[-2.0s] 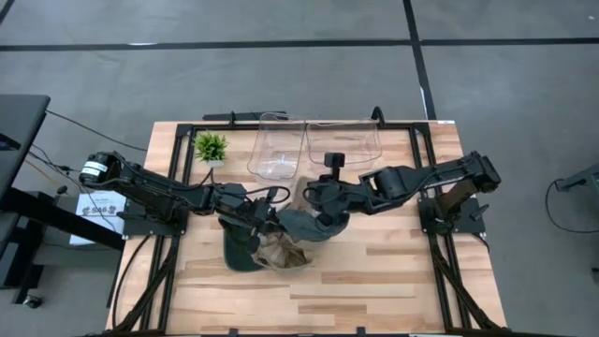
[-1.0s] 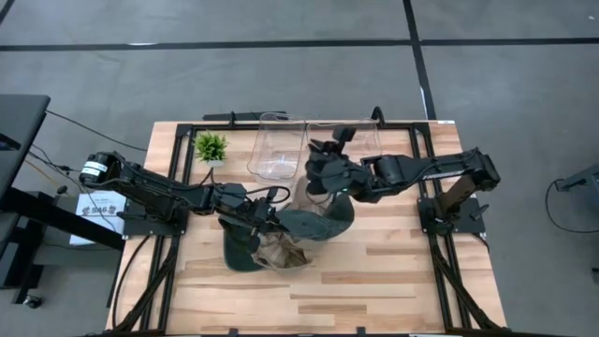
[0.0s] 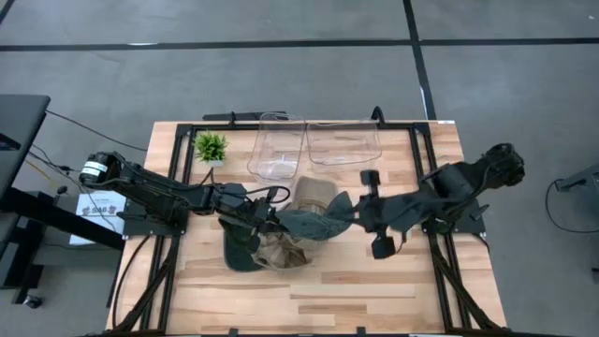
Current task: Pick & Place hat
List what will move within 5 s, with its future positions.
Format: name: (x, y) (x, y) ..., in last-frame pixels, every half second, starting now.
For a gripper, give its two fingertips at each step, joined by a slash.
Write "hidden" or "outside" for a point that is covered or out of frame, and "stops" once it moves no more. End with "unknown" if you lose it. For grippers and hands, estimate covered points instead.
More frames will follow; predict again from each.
dark green cap: (317, 219) (317, 219) (317, 219) (316, 219) (315, 220) (315, 224) (316, 221) (325, 205) (340, 165) (355, 113) (369, 112)
robot's left gripper: (292, 229)/(292, 230) (292, 229)/(292, 230) (292, 229)/(292, 230) (292, 229)/(292, 230) (294, 227)/(293, 230) (296, 217)/(295, 224) (297, 204)/(296, 218) (297, 200)/(297, 216) (296, 195)/(297, 211) stops
robot's right gripper: (345, 219)/(344, 215) (346, 229)/(344, 220) (347, 231)/(345, 215) (341, 227)/(340, 221) (339, 224)/(339, 224) (339, 224)/(339, 224) (338, 218)/(338, 218) (347, 190)/(347, 190) (361, 157)/(361, 157) (370, 104)/(370, 104) (376, 94)/(376, 94)

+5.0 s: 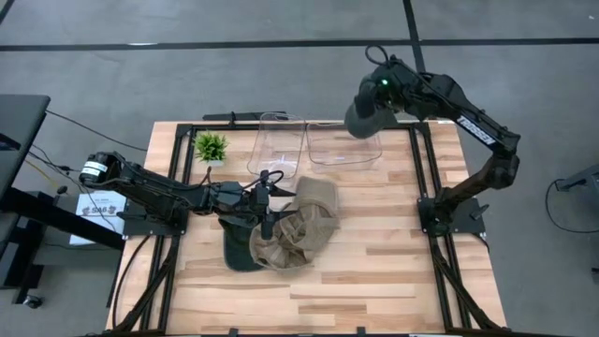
dark green cap: (369, 112) (374, 124) (373, 135) (366, 138) (355, 140) stops
robot's left gripper: (296, 196)/(297, 210) (296, 196)/(297, 211) (296, 196)/(297, 210) (296, 196)/(297, 210) (296, 196)/(297, 210) (296, 196)/(297, 211) (296, 196)/(297, 211) (296, 196)/(297, 211) (296, 196)/(297, 211) (285, 221)/(285, 233) (253, 248)/(256, 257)
robot's right gripper: (376, 94)/(376, 94) (375, 104)/(375, 104) (376, 115)/(376, 115) (375, 116)/(377, 115) (373, 118)/(379, 114) (397, 99)/(404, 95) (367, 190)/(368, 183) (351, 226)/(351, 220) (347, 221)/(348, 215) stops

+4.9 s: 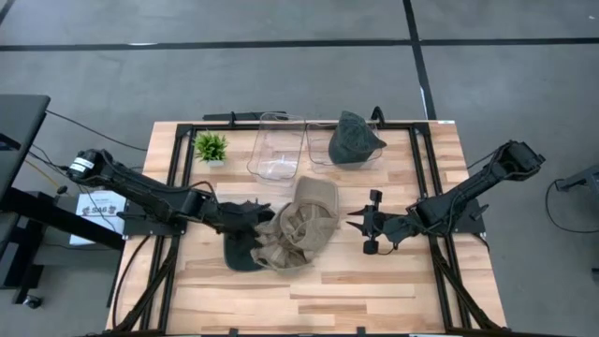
dark green cap: (247, 237) (247, 237) (247, 237) (247, 237) (247, 237) (248, 236) (250, 235) (252, 231) (257, 235) (265, 231) (267, 197)
tan cap: (311, 214) (311, 214) (311, 214) (311, 214) (311, 214) (311, 214) (312, 214) (314, 214) (320, 221) stops
tan cap: (285, 241) (285, 241) (285, 241) (285, 241) (285, 241) (285, 241) (285, 241) (287, 240) (303, 254) (314, 256) (310, 257)
robot's left gripper: (258, 239)/(261, 248) (247, 257)/(250, 265) (227, 258)/(235, 264) (225, 249)/(234, 254) (221, 243)/(230, 248) (226, 240)/(235, 244) (234, 236)/(243, 239) (236, 232)/(244, 236) (240, 234)/(240, 234) (249, 230)/(249, 231) (255, 207)/(256, 208)

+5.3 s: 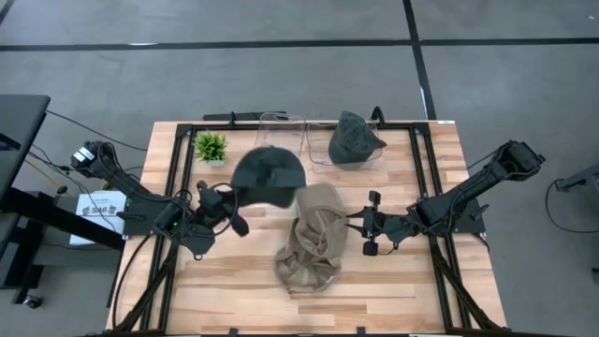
dark green cap: (269, 176) (270, 155) (273, 151) (273, 151) (274, 153) (275, 153) stops
robot's left gripper: (247, 185)/(247, 186) (250, 168)/(250, 168) (254, 168)/(254, 168) (255, 168)/(255, 168) (256, 169)/(258, 169) (258, 169)/(259, 169) (258, 169)/(259, 169) (258, 169)/(259, 169) (258, 169)/(259, 169) (260, 169)/(261, 170) (268, 172)/(269, 173)
robot's right gripper: (345, 224)/(346, 218) (342, 227)/(342, 220) (338, 225)/(339, 219) (328, 220)/(329, 214) (316, 207)/(318, 201) (309, 194)/(312, 188) (304, 190)/(306, 184) (300, 188)/(304, 176) (301, 181)/(305, 170) (297, 176)/(301, 168) (300, 170)/(300, 170)

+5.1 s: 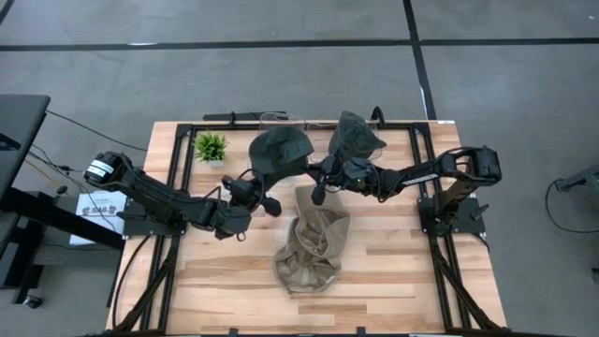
dark green cap: (280, 154) (281, 157) (282, 158) (284, 157) (284, 159) (284, 161) (284, 161) (281, 161) (283, 165) (288, 160) (294, 169)
robot's left gripper: (269, 173)/(270, 174) (270, 178)/(271, 179) (275, 181)/(276, 182) (277, 183)/(278, 184) (280, 185)/(281, 186) (276, 181)/(283, 187) (275, 178)/(284, 187) (277, 179)/(284, 186) (280, 182)/(280, 182) stops
robot's right gripper: (300, 169)/(300, 169) (308, 160)/(308, 160) (316, 154)/(316, 154) (320, 151)/(320, 151) (317, 159)/(317, 159) (316, 164)/(316, 164) (316, 161)/(316, 161) (311, 168)/(311, 168) (311, 170)/(312, 167) (320, 156)/(324, 149) (338, 158)/(343, 147)

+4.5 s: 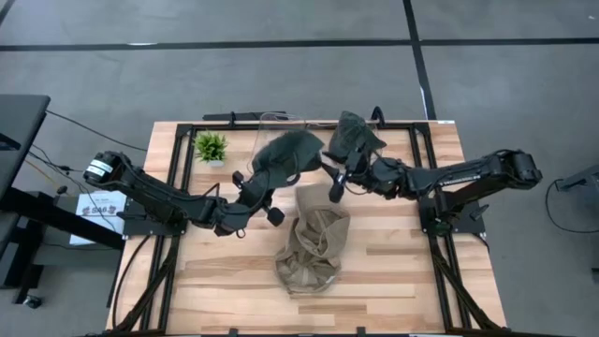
dark green cap: (287, 159) (293, 168) (299, 177) (300, 177) (303, 177) (308, 178) (314, 179) (323, 196) (331, 223) (334, 242) (335, 246)
robot's left gripper: (279, 181)/(279, 181) (276, 179)/(277, 179) (281, 184)/(282, 185) (284, 185)/(284, 186) (284, 185)/(284, 186) (284, 185)/(286, 190) (282, 183)/(286, 190) (281, 183)/(286, 190) (302, 206)/(303, 214) (317, 220)/(316, 229) (319, 216)/(319, 224)
robot's right gripper: (319, 157)/(323, 150) (337, 157)/(342, 147) (335, 183)/(335, 171) (312, 184)/(313, 172) (305, 171)/(306, 160) (306, 167)/(306, 167) (317, 164)/(317, 164) (334, 166)/(334, 166) (337, 207)/(337, 207) (345, 221)/(345, 221) (345, 221)/(345, 221)

